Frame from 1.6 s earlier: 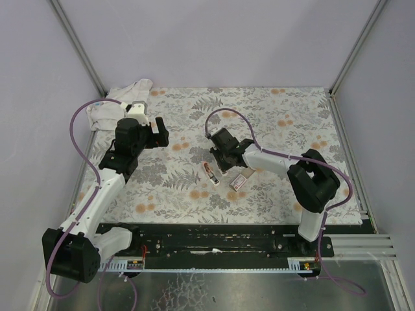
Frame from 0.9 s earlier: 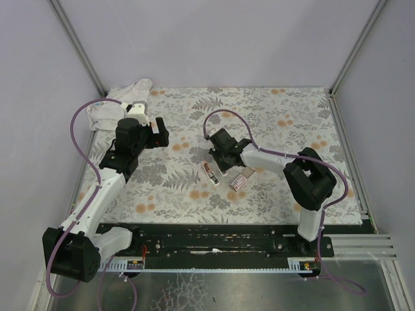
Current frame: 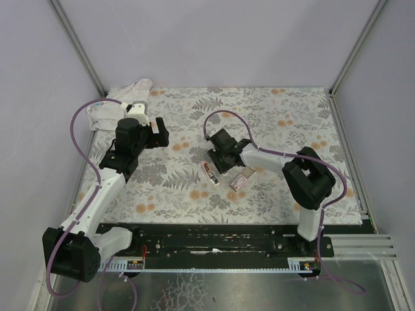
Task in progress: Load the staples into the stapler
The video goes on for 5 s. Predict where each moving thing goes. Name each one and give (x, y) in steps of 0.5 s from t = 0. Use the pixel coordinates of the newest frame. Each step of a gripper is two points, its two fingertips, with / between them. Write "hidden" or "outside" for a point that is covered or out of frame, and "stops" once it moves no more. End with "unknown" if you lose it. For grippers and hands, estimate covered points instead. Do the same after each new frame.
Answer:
robot's left gripper: (144, 132)/(167, 131) (169, 140)/(186, 140) (195, 158)/(209, 158) (198, 160)/(212, 160) (205, 159)/(217, 160) (206, 168)/(218, 170) (209, 174)/(221, 177) (194, 158)/(209, 158) (180, 157)/(197, 155) (178, 159)/(195, 156) (182, 164)/(197, 163)
robot's right gripper: (220, 169)/(227, 165) (223, 164)/(232, 159) (221, 187)/(229, 187) (216, 189)/(222, 188) (214, 187)/(219, 187) (215, 186)/(218, 186) (216, 185)/(220, 185) (217, 179)/(227, 171) (214, 182)/(222, 173) (214, 185)/(219, 178) (215, 184)/(218, 180)

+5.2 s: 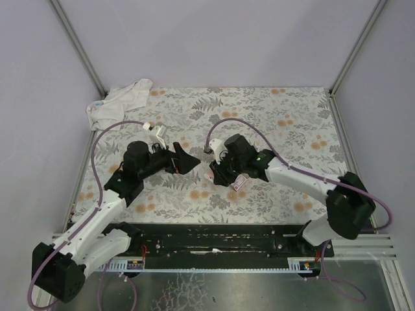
pink mini stapler: (213, 178) (210, 184) (208, 189) (209, 191) (210, 191) (213, 187) (215, 179) (216, 173) stops
robot's left gripper: (186, 157)/(200, 160) (198, 168)/(205, 180) (206, 184)/(207, 196) (209, 188)/(209, 196) (210, 192)/(210, 196) (212, 189)/(212, 193) (214, 174)/(216, 179) (215, 171)/(217, 176) stops
robot's right gripper: (215, 183)/(218, 178) (214, 194)/(216, 190) (213, 197)/(214, 192) (215, 198)/(215, 194) (215, 199)/(216, 195) (214, 189)/(221, 173) (215, 166)/(227, 169) (214, 166)/(217, 170) (213, 163)/(218, 171) (215, 165)/(217, 169) (216, 168)/(217, 169)

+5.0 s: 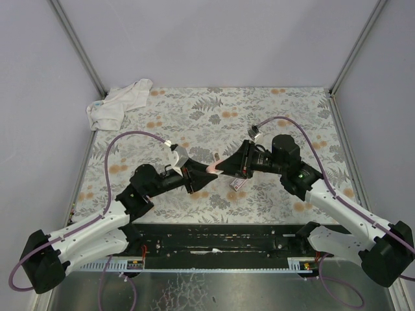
pink mini stapler: (216, 170) (217, 171) (203, 164) (190, 166) (189, 169) (189, 172) (189, 175) (189, 175) hidden (189, 175) (189, 175)
white mini stapler: (220, 163) (220, 163) (220, 163) (220, 163) hidden hidden hidden (211, 186) (211, 193) stops
robot's left gripper: (216, 170)/(218, 175) (216, 170)/(219, 176) (201, 167)/(205, 170) (186, 171)/(191, 172) (183, 175)/(195, 177) (175, 169)/(192, 168) (175, 172)/(190, 170) (187, 177)/(199, 178) (196, 182)/(206, 183) (201, 180)/(210, 182) (199, 181)/(210, 183)
robot's right gripper: (216, 168)/(218, 170) (215, 167)/(222, 176) (228, 161)/(246, 163) (237, 176)/(256, 172) (230, 178)/(244, 171) (217, 177)/(227, 169) (220, 173)/(224, 169) (214, 199)/(217, 194) (216, 203)/(224, 193) (222, 200)/(229, 192) (220, 200)/(233, 193)

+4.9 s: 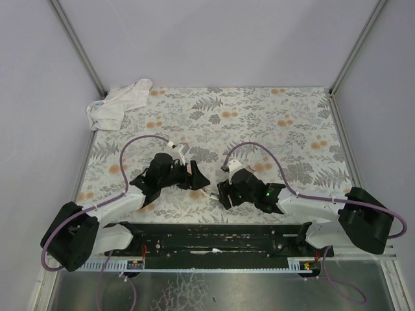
white mini stapler: (211, 194) (211, 194) (211, 194) hidden hidden (212, 192) (213, 191) (213, 191) (213, 191) (215, 194) (218, 197)
robot's left gripper: (199, 180)/(210, 182) (197, 187)/(209, 188) (198, 186)/(209, 187) (202, 190)/(213, 191) (207, 189)/(217, 192) (205, 181)/(215, 189) (208, 187)/(217, 196) (208, 189)/(218, 199) (204, 191)/(215, 200) (208, 196)/(212, 199) (215, 201)/(218, 204)
robot's right gripper: (220, 200)/(232, 192) (221, 201)/(230, 200) (216, 199)/(223, 198) (214, 195)/(220, 195) (218, 196)/(227, 195) (234, 191)/(248, 190) (232, 195)/(245, 193) (232, 194)/(245, 192) (232, 193)/(246, 191) (230, 194)/(248, 192) (222, 190)/(237, 194)

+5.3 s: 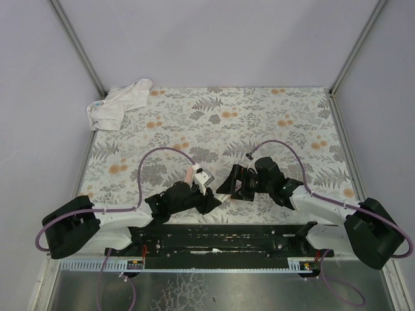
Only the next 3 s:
white mini stapler: (220, 198) (221, 197) (222, 196) (220, 198) (207, 177) stops
robot's left gripper: (218, 198)/(221, 202) (218, 198)/(222, 201) (219, 198)/(222, 201) (218, 197)/(222, 200) (202, 181)/(207, 183) (197, 179)/(213, 183) (160, 139)/(178, 134)
robot's right gripper: (217, 191)/(231, 196) (220, 193)/(224, 195) (217, 188)/(228, 193) (218, 192)/(230, 195) (239, 177)/(259, 176) (245, 180)/(265, 179) (271, 150)/(291, 155)

